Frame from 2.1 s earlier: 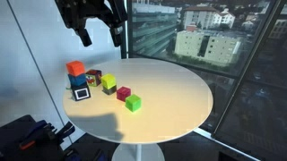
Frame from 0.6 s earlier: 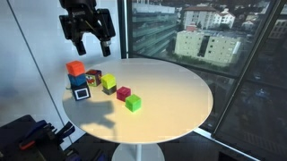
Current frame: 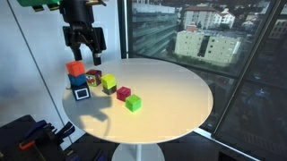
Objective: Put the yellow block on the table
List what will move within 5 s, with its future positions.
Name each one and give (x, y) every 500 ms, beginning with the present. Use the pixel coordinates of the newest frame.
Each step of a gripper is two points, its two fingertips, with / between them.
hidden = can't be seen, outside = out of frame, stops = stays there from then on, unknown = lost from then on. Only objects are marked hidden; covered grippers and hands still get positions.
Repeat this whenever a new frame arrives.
gripper: (97, 66)/(79, 62) (102, 69)/(86, 63) (106, 69)/(91, 64) (106, 70)/(91, 64) (106, 74)/(93, 68) (105, 78)/(95, 72) (105, 82)/(97, 76) (108, 82)/(100, 76) (108, 81)/(101, 75) (108, 80)/(101, 74) (110, 81)/(103, 75)

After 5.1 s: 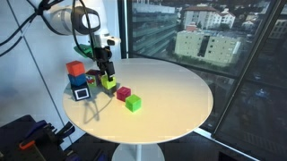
yellow block: (109, 81) (109, 82) (110, 83) (112, 85) (113, 87) (113, 90) (113, 94) (111, 98) (110, 102) (109, 105) (109, 105)
gripper: (111, 81)/(104, 76) (112, 83)/(105, 77) (112, 84)/(108, 81) (115, 85)/(111, 81) (114, 88)/(110, 85) (116, 89)/(111, 87) (115, 94)/(109, 92) (113, 98)/(107, 96) (113, 100)/(107, 97) (115, 97)/(105, 93) (110, 90)/(99, 85)

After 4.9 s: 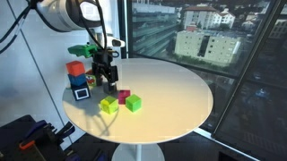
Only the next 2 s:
gripper: (111, 91)/(100, 86) (101, 83)/(89, 80) (91, 73)/(79, 71) (84, 63)/(72, 60) (81, 61)/(68, 58)

